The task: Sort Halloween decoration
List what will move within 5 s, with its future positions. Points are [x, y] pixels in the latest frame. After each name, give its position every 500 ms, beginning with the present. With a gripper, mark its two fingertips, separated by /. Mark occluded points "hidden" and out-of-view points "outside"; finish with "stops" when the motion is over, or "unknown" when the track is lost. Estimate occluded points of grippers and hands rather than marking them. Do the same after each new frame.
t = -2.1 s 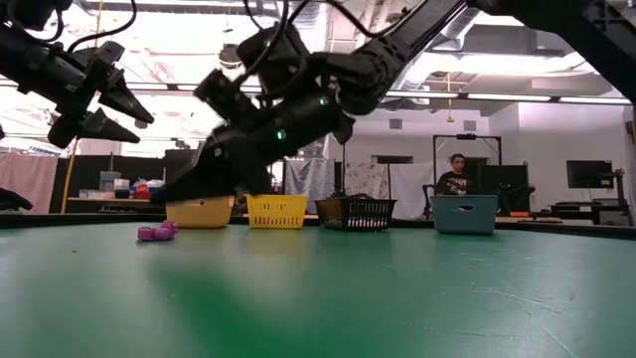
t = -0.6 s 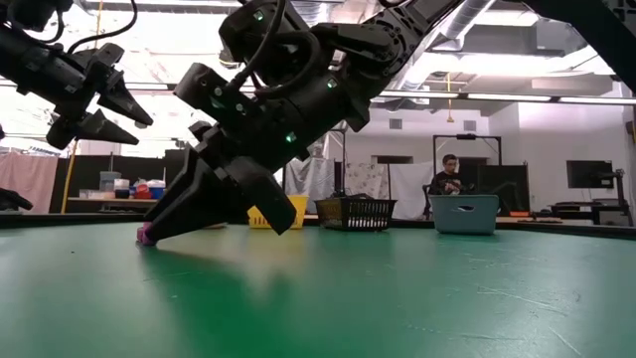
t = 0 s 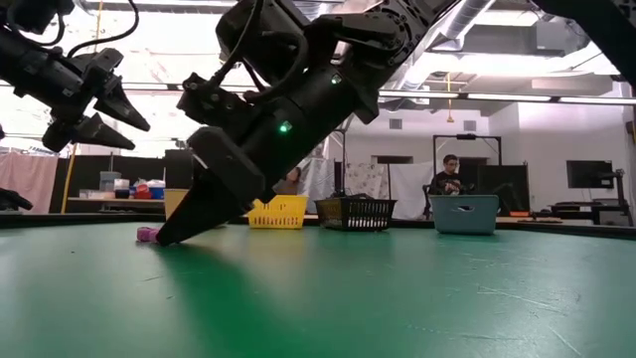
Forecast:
small purple toy: [165, 233] [170, 234] [172, 234] [173, 235] [173, 235] [173, 235] [173, 235] [180, 209] [236, 142] hidden hidden
robot's right gripper: [175, 249]/[184, 245] [189, 238]/[202, 238] [198, 237]/[200, 237] [172, 226]/[189, 227] [169, 214]/[196, 215] [163, 235]/[187, 233] [176, 239]/[187, 238] [184, 208]/[185, 208] [235, 143]/[236, 143] [269, 174]/[271, 175] [269, 183]/[281, 186]

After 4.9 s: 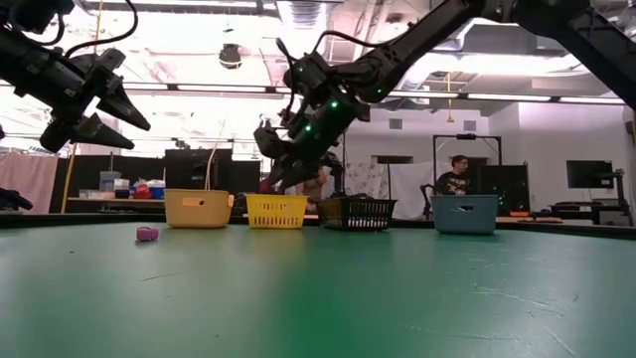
small purple toy: [147, 234] [147, 234] [147, 234] [147, 234] [147, 234] [147, 234] [149, 235] [150, 235] [150, 234] [158, 227] [204, 191]
robot's right gripper: [271, 184]/[281, 187] [247, 149]/[260, 155] [186, 116]/[201, 125] [155, 144]/[180, 151] [114, 204]/[144, 207] [138, 202]/[163, 203] [145, 231]/[170, 233] [149, 251]/[173, 253] [155, 271]/[165, 271] [158, 225]/[160, 225] [210, 129]/[210, 129]

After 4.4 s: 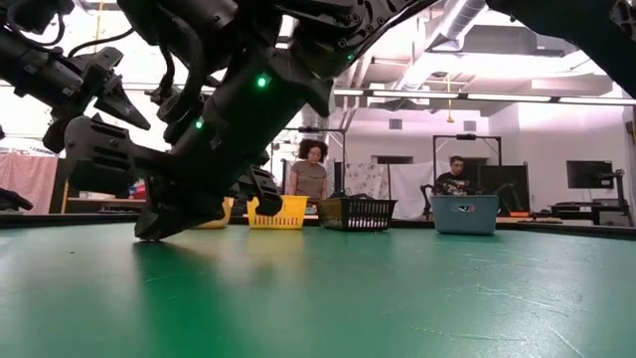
small purple toy: [149, 234] [195, 198] [241, 163] [268, 141] hidden hidden hidden hidden hidden hidden hidden
robot's left gripper: [135, 145]/[149, 127] [136, 144]/[150, 126] [136, 144]/[150, 125] [135, 144]/[150, 126] [134, 143]/[150, 126] [133, 145]/[149, 128] [132, 148]/[148, 129] [135, 145]/[151, 125] [166, 86]/[170, 59] [168, 63]/[170, 37] [169, 65]/[169, 38]
robot's right gripper: [153, 238]/[155, 238] [193, 144]/[194, 144] [251, 124]/[252, 124] [281, 148]/[281, 148] [290, 173]/[292, 174] [277, 164]/[283, 166] [283, 54]/[286, 60] outside/[344, 6] outside outside/[484, 4] [499, 43]/[500, 55]

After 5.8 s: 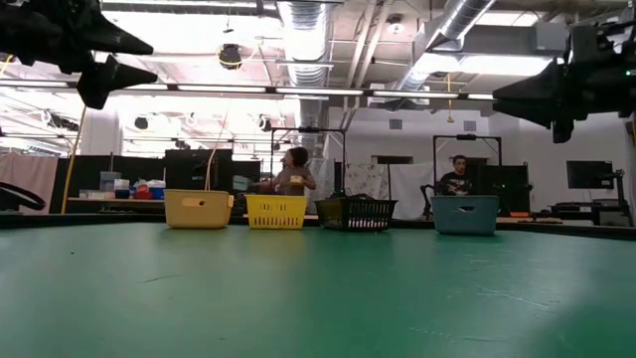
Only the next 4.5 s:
robot's left gripper: [156, 75]/[153, 49] [167, 91]/[155, 62] [168, 105]/[165, 82] stops

